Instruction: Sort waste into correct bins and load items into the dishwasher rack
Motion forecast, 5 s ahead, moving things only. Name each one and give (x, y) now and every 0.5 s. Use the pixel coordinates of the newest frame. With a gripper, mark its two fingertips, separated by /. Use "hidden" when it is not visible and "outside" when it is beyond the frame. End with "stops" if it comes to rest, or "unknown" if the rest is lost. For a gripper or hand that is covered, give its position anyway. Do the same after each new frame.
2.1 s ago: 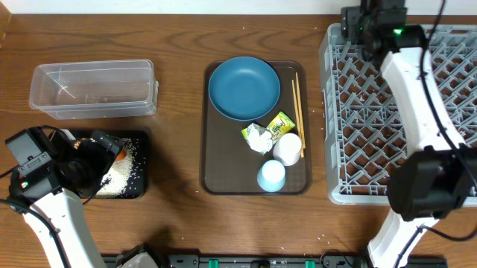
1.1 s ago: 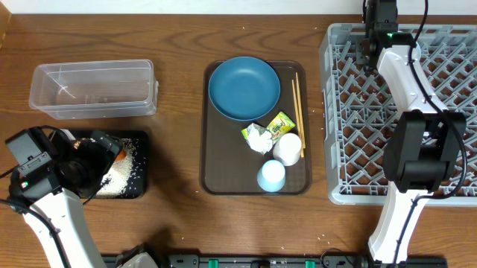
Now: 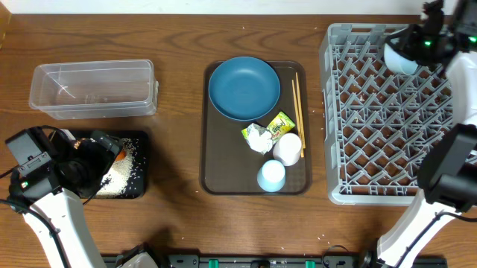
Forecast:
light blue bowl: (402, 54) (392, 54) (383, 55) (387, 60) (401, 67) (412, 74) (420, 82) (419, 85) (418, 88) (390, 65) (374, 55)
right gripper: (387, 40)/(391, 40) (381, 41)/(385, 41) (376, 41)/(380, 41) (384, 47)/(387, 45) (402, 52)/(405, 50) (407, 56)/(411, 55) (401, 63)/(405, 63) (398, 76)/(402, 76) (396, 79)/(400, 79) (371, 55)/(375, 54) (361, 45)/(365, 43)

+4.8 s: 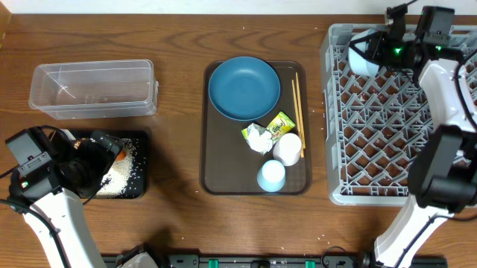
light blue bowl: (364, 53) (388, 57) (387, 61) (388, 62) (394, 64) (401, 71) (405, 91) stops
right gripper: (349, 45)/(353, 42) (379, 46)/(383, 44) (382, 48)/(386, 46) (383, 51)/(386, 49) (392, 55)/(395, 53) (404, 64)/(407, 61) (419, 68)/(420, 56) (389, 73)/(399, 59) (355, 82)/(371, 72) (330, 88)/(347, 90) (329, 91)/(338, 91)

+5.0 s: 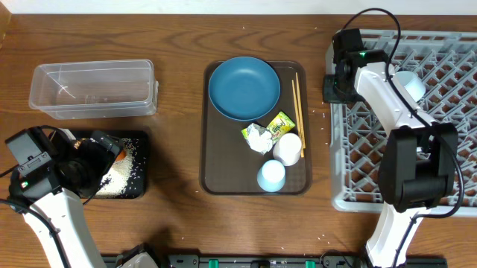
light blue bowl: (402, 89) (401, 86) (398, 74) (395, 67) (397, 67) (399, 70) hidden hidden (399, 71) stops
grey dishwasher rack: (406, 122) (404, 120) (406, 103) (406, 95) (406, 96) (407, 100) stops
right gripper: (329, 91)/(338, 91) (329, 86)/(338, 86) (330, 81)/(338, 81) (329, 78)/(337, 78) (330, 75)/(338, 75) (331, 73)/(339, 73) (326, 70)/(329, 61) (319, 65)/(310, 42) (250, 113)/(271, 112) (267, 134)/(297, 133) (271, 144)/(303, 144)

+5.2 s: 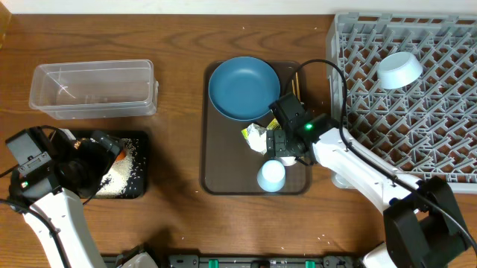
pale pink cup: (287, 149) (288, 149) (288, 149) (295, 136) (364, 114) (440, 99) (444, 120) (441, 126) stops
right gripper: (271, 147)/(303, 147) (275, 148)/(301, 148) (276, 148)/(300, 148) (286, 139)/(309, 137) (360, 125)/(372, 104) (433, 113)/(448, 88) (452, 130)/(442, 105) (433, 97)/(426, 71) (338, 120)/(350, 107) (255, 162)/(283, 156) (255, 173)/(285, 165)

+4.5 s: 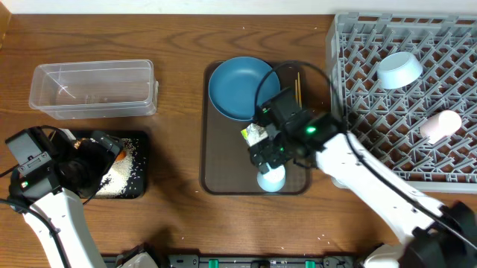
light blue cup: (271, 176) (271, 176) (271, 176) (271, 176) (271, 173) (289, 135) (367, 77) (454, 80) (460, 102) stops
right gripper: (255, 162)/(283, 156) (255, 173)/(285, 165) (256, 180)/(286, 170) (258, 180)/(285, 170) (259, 176)/(285, 168) (279, 136)/(302, 130) (360, 79)/(377, 69) (456, 83)/(459, 60) (476, 88)/(466, 68) (421, 58)/(415, 38) (332, 60)/(341, 47)

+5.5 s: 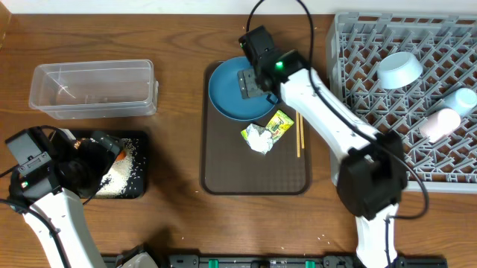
dark blue plate: (244, 89) (244, 89) (244, 89) (242, 89) (241, 89) (241, 89) (241, 89) (241, 87) (242, 85) (305, 30) (427, 33)
right gripper: (244, 88)/(271, 91) (257, 92)/(280, 92) (266, 91)/(281, 90) (267, 83)/(279, 82) (284, 58)/(297, 59) (278, 63)/(295, 64) (268, 80)/(281, 81) (269, 82)/(278, 82) (270, 77)/(277, 77) (341, 33)/(347, 35) (453, 49)/(459, 52)

